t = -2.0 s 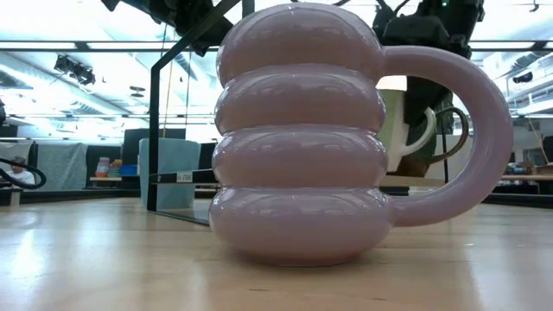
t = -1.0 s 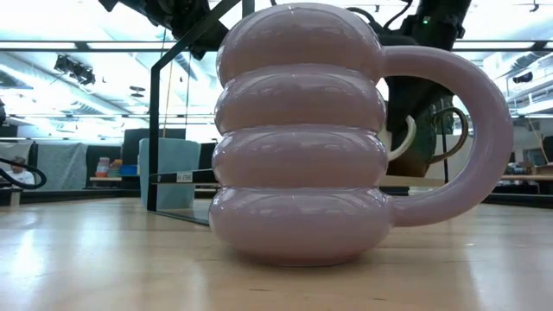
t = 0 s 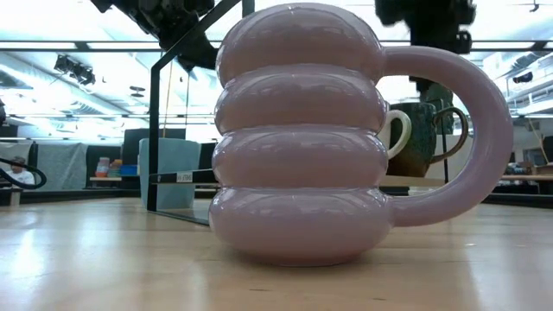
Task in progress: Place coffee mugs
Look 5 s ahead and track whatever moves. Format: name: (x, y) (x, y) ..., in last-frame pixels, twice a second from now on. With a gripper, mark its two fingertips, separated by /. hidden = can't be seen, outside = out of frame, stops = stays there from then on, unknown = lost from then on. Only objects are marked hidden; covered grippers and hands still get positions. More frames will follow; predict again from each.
pink bubble mug: (346, 135) (346, 135) (346, 135) (344, 134) (358, 136) (408, 90) (367, 72) (347, 86) (343, 102) (339, 116) (338, 125)
robot's left gripper: (230, 73)/(228, 70) (220, 91)/(220, 90) (210, 68)/(210, 66) (203, 69)/(203, 66) (202, 70)/(201, 68) (200, 72)/(199, 70) (200, 72)/(199, 70) (197, 75)/(196, 73) stops
robot's right gripper: (412, 86)/(419, 94) outside/(420, 40) outside/(399, 39) (421, 82)/(410, 104) (412, 129)/(409, 135) (492, 75)/(487, 80) (398, 53)/(400, 56) (371, 75)/(374, 76) (362, 85)/(366, 88) (349, 114)/(353, 116) (365, 120)/(370, 122)

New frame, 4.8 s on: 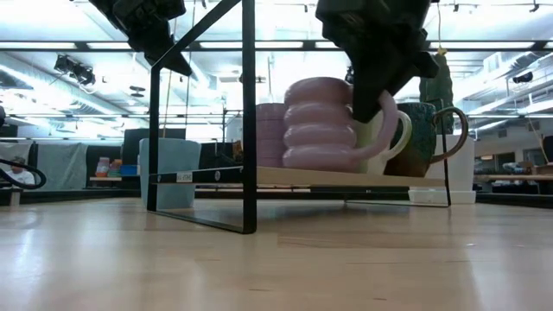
light blue faceted mug: (168, 173) (168, 173) (168, 173) (168, 173) (168, 173) (168, 173) (169, 173) (171, 173) (176, 158) (203, 96) (200, 100)
robot's left gripper: (195, 77)/(194, 75) (194, 75)/(193, 72) (179, 94)/(178, 92) (168, 113)/(164, 113) (157, 138)/(151, 139) (158, 131)/(140, 134) (161, 141)/(141, 143) (159, 155)/(147, 156) (155, 147)/(152, 147) (188, 86)/(185, 86) (180, 86)/(176, 87)
robot's right gripper: (357, 117)/(361, 119) (365, 121)/(372, 123) (364, 92)/(377, 101) (387, 22)/(391, 46) (402, 11)/(400, 36) (397, 11)/(397, 34) (393, 12)/(394, 34) (403, 21)/(402, 41) (403, 20)/(402, 41) (401, 15)/(400, 38) (397, 11)/(397, 36)

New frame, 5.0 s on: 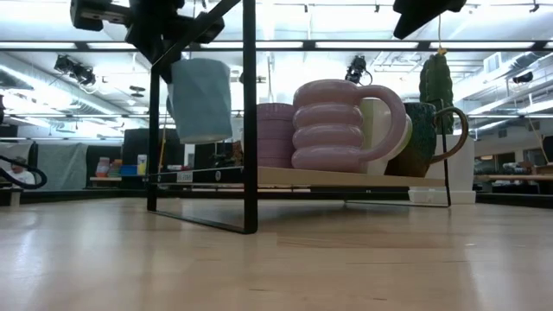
light blue faceted mug: (200, 100) (208, 97) (212, 107) (216, 117) (219, 124) (223, 127) stops
robot's left gripper: (180, 86)/(176, 87) (186, 81)/(183, 80) (196, 94)/(192, 94) (195, 101)/(191, 101) (195, 110)/(191, 109) (206, 108)/(192, 108) (205, 75)/(192, 73) (174, 21)/(167, 17) (21, 30)/(5, 19) outside outside
robot's right gripper: (397, 11)/(397, 36) (396, 10)/(397, 35) (397, 7)/(397, 34) (398, 6)/(397, 33) (398, 6)/(397, 33) (398, 6)/(397, 33) (395, 7)/(394, 32) outside/(382, 3) outside outside outside

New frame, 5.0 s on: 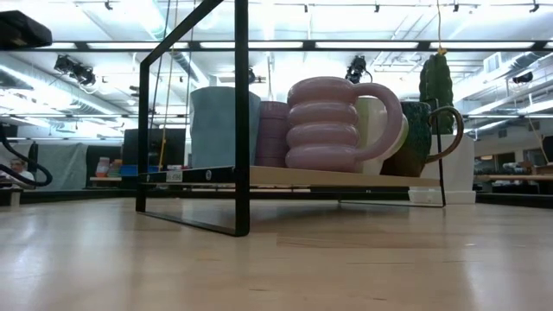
yellow faceted mug: hidden hidden hidden hidden hidden (283, 36) (275, 71) (267, 105) (269, 110) stops
robot's left gripper: outside outside outside outside outside (283, 43)/(283, 41) (272, 81)/(272, 79) (266, 103)/(266, 101) (269, 104)/(268, 101) (266, 64)/(263, 59) (228, 22)/(224, 15)
robot's right gripper: outside outside outside outside outside outside outside outside outside outside outside/(439, 15)

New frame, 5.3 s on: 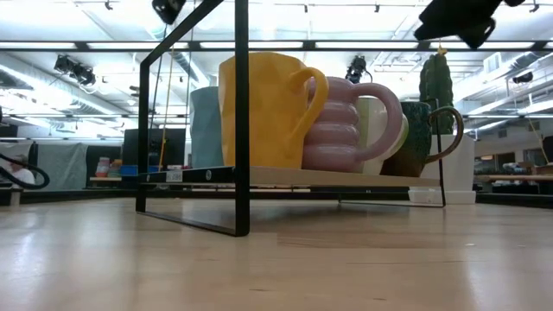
robot's left gripper: outside (185, 11)/(181, 2) (160, 25)/(156, 17) (151, 43)/(150, 40) (148, 71)/(147, 69) (148, 80)/(147, 79) stops
robot's right gripper: (421, 18)/(416, 34) (429, 16)/(423, 32) (431, 31)/(424, 44) (442, 42)/(435, 55) (444, 63)/(437, 76) (434, 74)/(432, 85) stops

